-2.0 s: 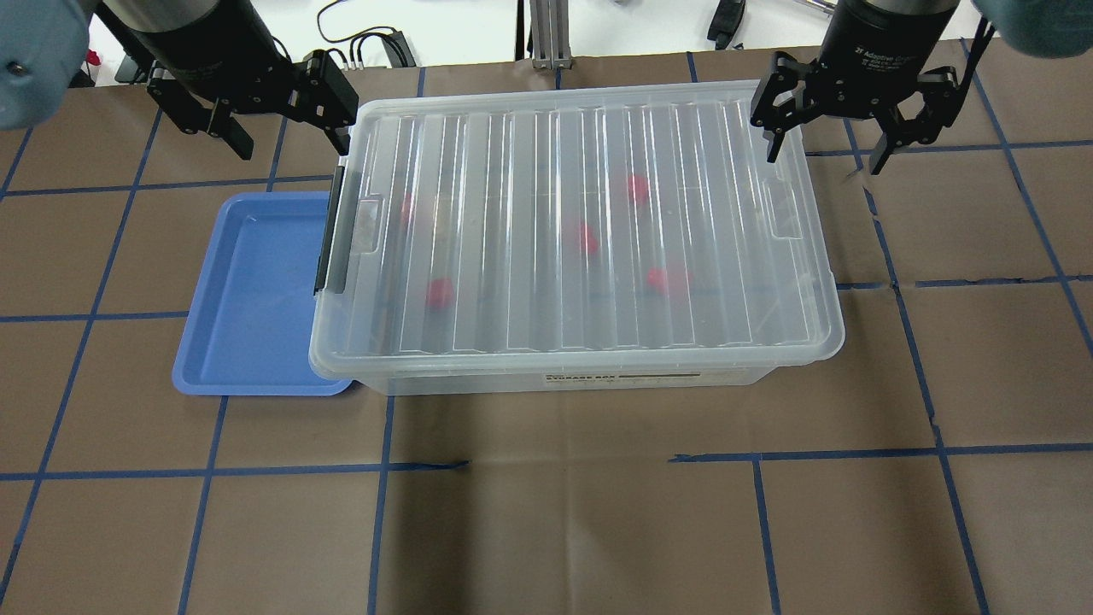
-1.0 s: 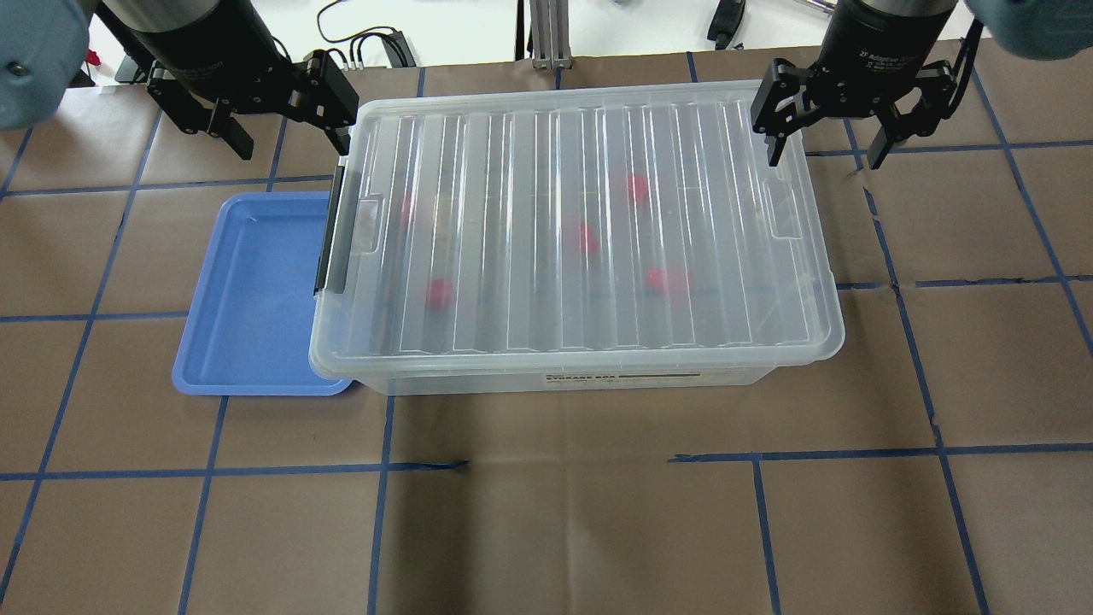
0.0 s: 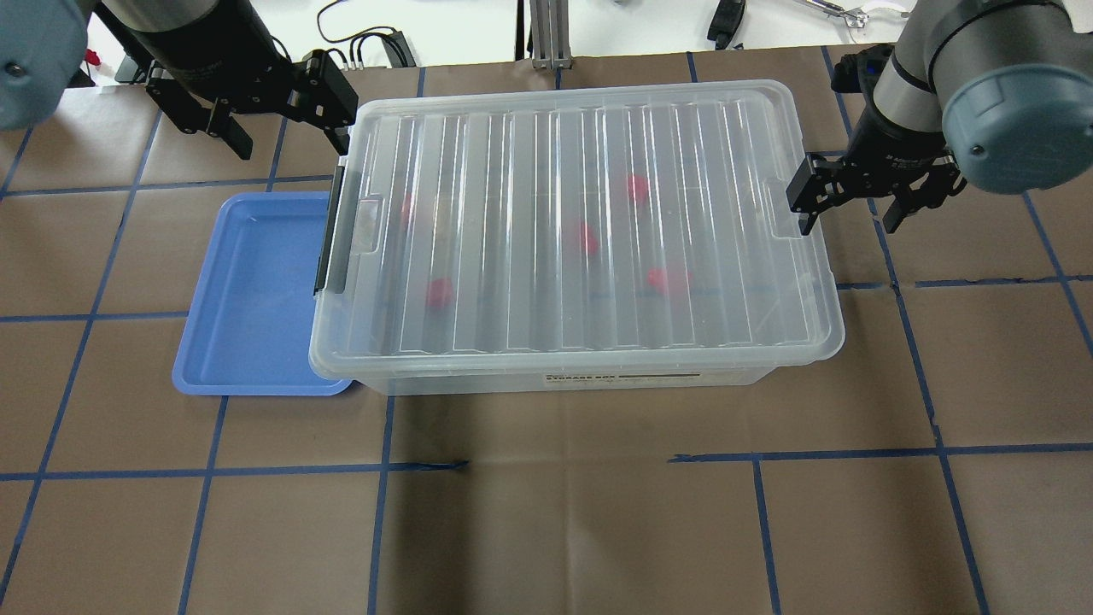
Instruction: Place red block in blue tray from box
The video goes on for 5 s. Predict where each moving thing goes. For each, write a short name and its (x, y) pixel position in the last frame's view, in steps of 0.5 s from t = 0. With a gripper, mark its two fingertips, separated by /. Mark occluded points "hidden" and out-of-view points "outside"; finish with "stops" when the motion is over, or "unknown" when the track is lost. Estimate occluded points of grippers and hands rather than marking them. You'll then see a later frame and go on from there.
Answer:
clear plastic box lid: (576, 224) (576, 224) (603, 222) (645, 220) (688, 219) (735, 219) (757, 217) stops
robot's left gripper: (254, 152)/(342, 148) (254, 152)/(342, 148) (254, 153)/(343, 148) (255, 153)/(343, 148) (254, 152)/(342, 147) (254, 152)/(342, 147) (254, 151)/(343, 146) (254, 152)/(343, 146) (254, 151)/(343, 146) (291, 164)/(366, 183) (360, 192)/(385, 245)
robot's right gripper: (805, 228)/(883, 227) (802, 246)/(877, 244) (829, 248)/(904, 243) (871, 244)/(947, 237) (923, 241)/(1000, 234) (975, 242)/(1054, 232) (1012, 236)/outside (969, 196)/(1062, 193) (862, 147)/(959, 153) (796, 137)/(892, 146) (788, 143)/(885, 148)

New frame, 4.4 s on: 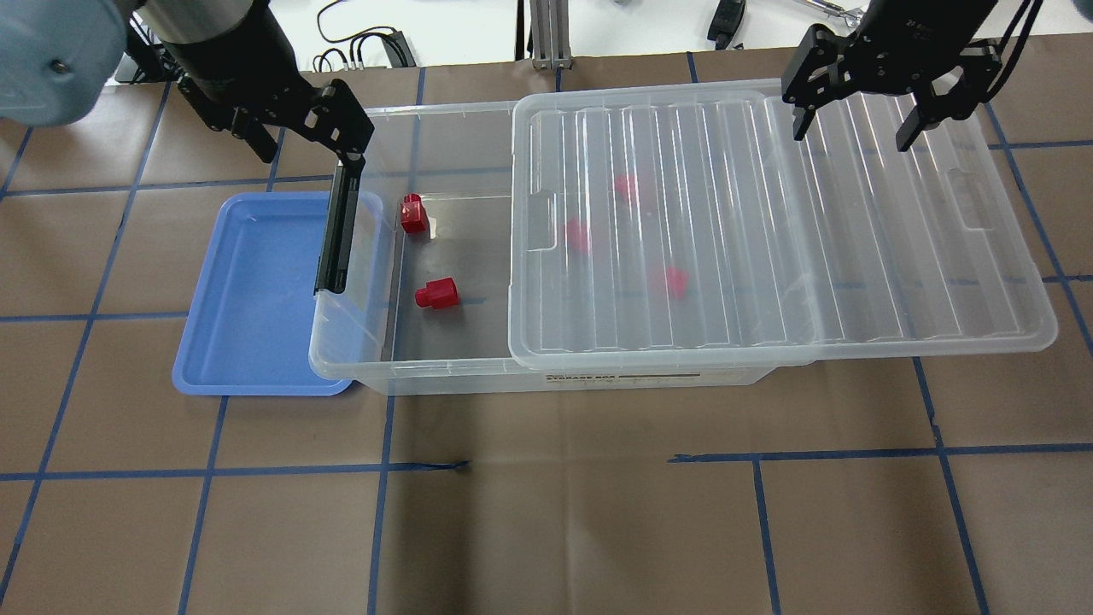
red block: (437, 294) (437, 294) (437, 294) (437, 294) (437, 294) (437, 295) (419, 258) (368, 191) (249, 178) (233, 248) (265, 295)
robot's left gripper: (278, 158)/(358, 171) (354, 189)/(387, 240) (394, 204)/(394, 258) (421, 232)/(419, 282) (432, 267)/(432, 314) (437, 290)/(437, 313) (425, 253)/(426, 273) (376, 186)/(378, 210) (243, 170)/(246, 192) (224, 244)/(224, 265) (266, 289)/(266, 308)
robot's right gripper: (800, 135)/(895, 145) (789, 142)/(885, 147) (783, 144)/(880, 147) (771, 144)/(867, 146) (771, 143)/(866, 145) (771, 145)/(866, 147) (770, 147)/(865, 149) (774, 147)/(869, 148) (884, 136)/(978, 133) (1055, 150)/outside outside

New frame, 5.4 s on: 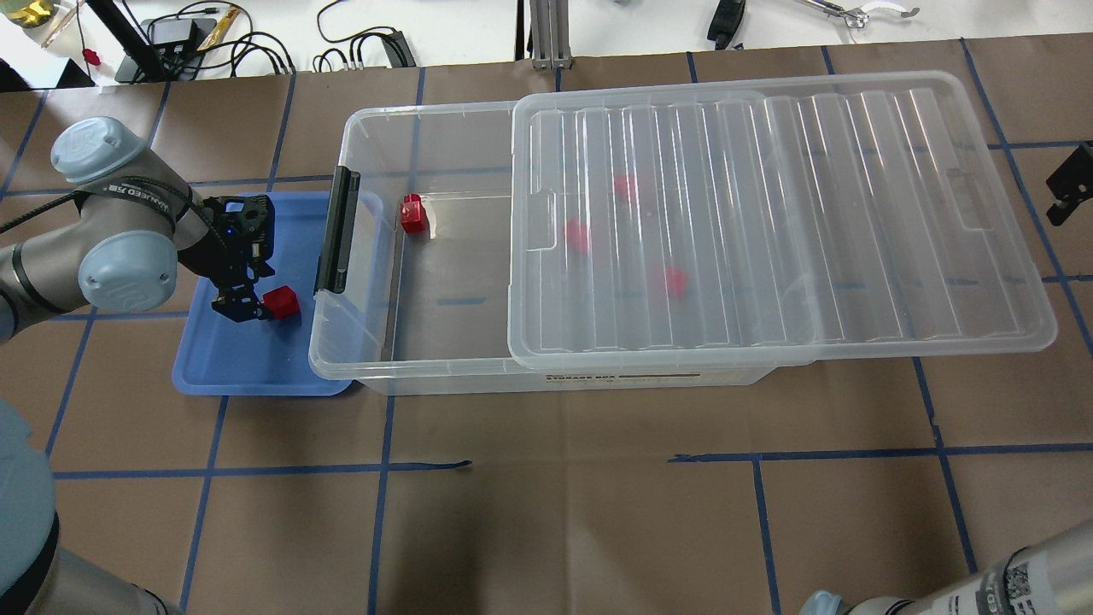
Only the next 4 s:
clear plastic box lid: (760, 217) (748, 217) (709, 219) (664, 221) (619, 223) (589, 224) stops
robot's left gripper: (269, 278)/(268, 312) (238, 217)/(242, 268) (261, 159)/(282, 208) (279, 161)/(333, 198) (251, 202)/(326, 229) (218, 197)/(309, 199) (212, 195)/(304, 193) stops
robot's right gripper: (1058, 218)/outside (1007, 211)/(1081, 211) (966, 217)/(1041, 218) (919, 221)/(996, 224) (875, 229)/(951, 233) (834, 228)/(910, 230) (848, 170)/(933, 170) (807, 124)/(904, 127) (768, 155)/(865, 157)

